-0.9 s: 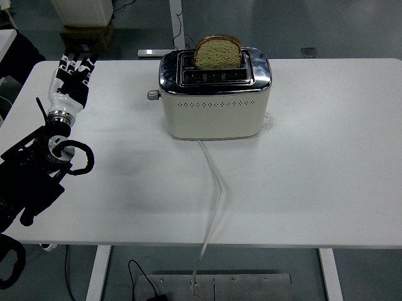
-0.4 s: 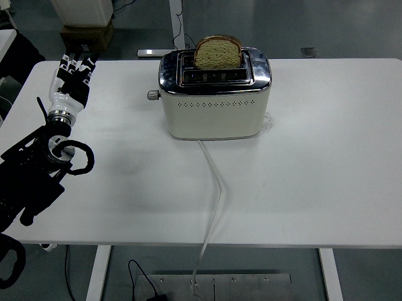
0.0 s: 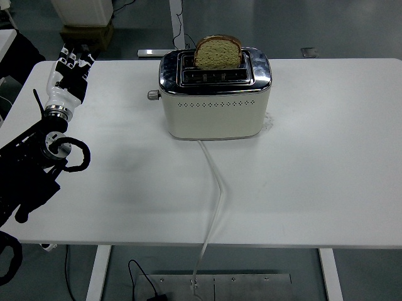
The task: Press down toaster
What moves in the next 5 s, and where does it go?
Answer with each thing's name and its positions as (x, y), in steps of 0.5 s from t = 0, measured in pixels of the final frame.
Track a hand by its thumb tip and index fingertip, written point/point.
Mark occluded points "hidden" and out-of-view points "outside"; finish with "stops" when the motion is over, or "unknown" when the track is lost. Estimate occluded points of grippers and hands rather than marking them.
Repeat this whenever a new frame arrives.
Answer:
left robot hand: (99, 50)/(68, 41) (113, 59)/(84, 38) (107, 81)/(87, 46) (110, 104)/(99, 59) (112, 124)/(113, 73) (117, 135)/(128, 83) (124, 140)/(139, 87) (127, 142)/(144, 90) (132, 143)/(149, 91) (138, 147)/(156, 96) (140, 149)/(158, 98)

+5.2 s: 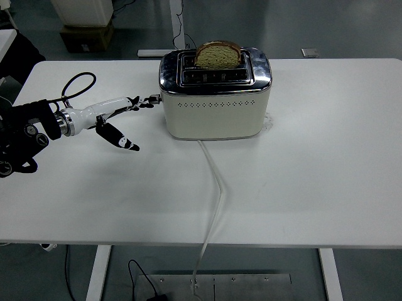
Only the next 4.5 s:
silver toaster lever: (155, 99) (156, 103) (157, 108) (153, 95) stops
slice of bread: (218, 60) (218, 64) (218, 69) (219, 54) stops
left robot hand: (139, 149)/(157, 98) (143, 152)/(160, 103) (139, 157)/(154, 107) (132, 153)/(144, 105) (116, 125)/(115, 77) (105, 87)/(88, 43) (104, 71)/(80, 43) (107, 72)/(81, 55) (106, 73)/(80, 60) (104, 70)/(79, 58)

